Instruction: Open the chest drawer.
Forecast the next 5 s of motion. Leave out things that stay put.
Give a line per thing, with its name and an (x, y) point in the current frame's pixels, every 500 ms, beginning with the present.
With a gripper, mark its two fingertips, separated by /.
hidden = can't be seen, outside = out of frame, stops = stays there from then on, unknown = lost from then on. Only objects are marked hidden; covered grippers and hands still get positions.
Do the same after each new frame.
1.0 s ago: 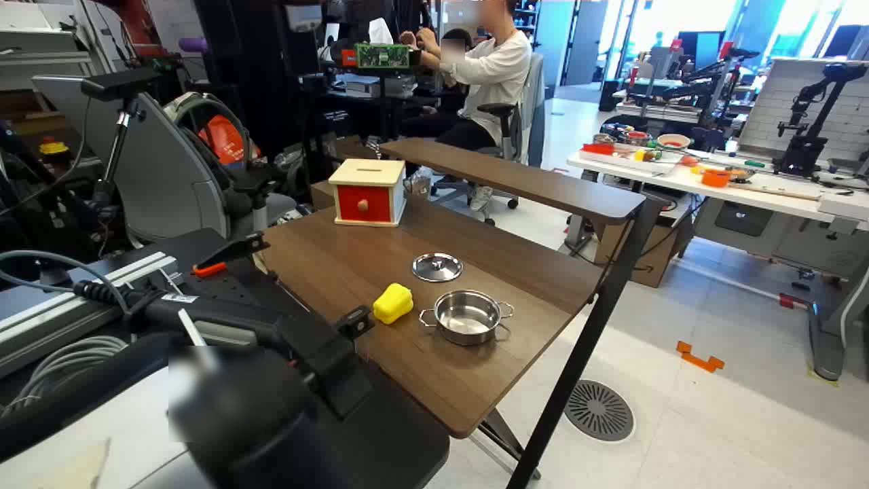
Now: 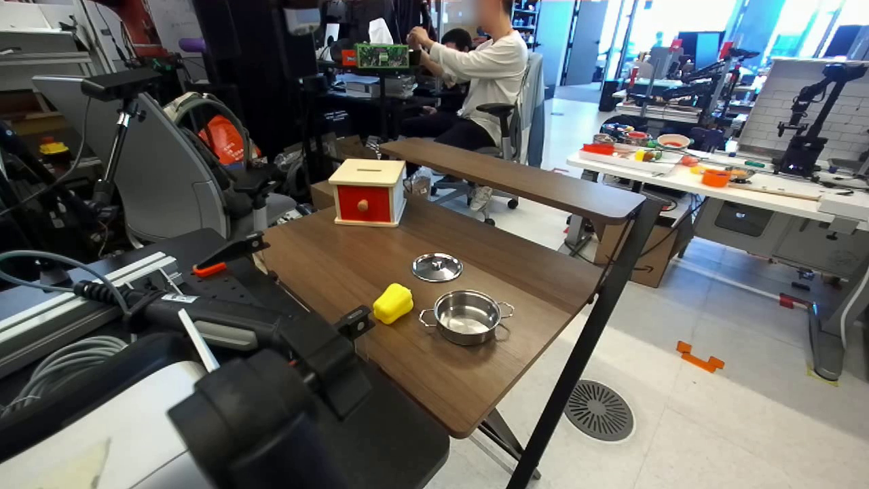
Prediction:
gripper: (302, 75)/(231, 58) (304, 117)/(235, 98) (326, 172)/(263, 163) (351, 203)/(296, 206) (378, 220)/(332, 226) (366, 218)/(325, 217) (381, 206)/(342, 204) (377, 208)/(347, 207) (369, 210)/(359, 209) (369, 212)/(358, 212) (363, 225)/(351, 223)

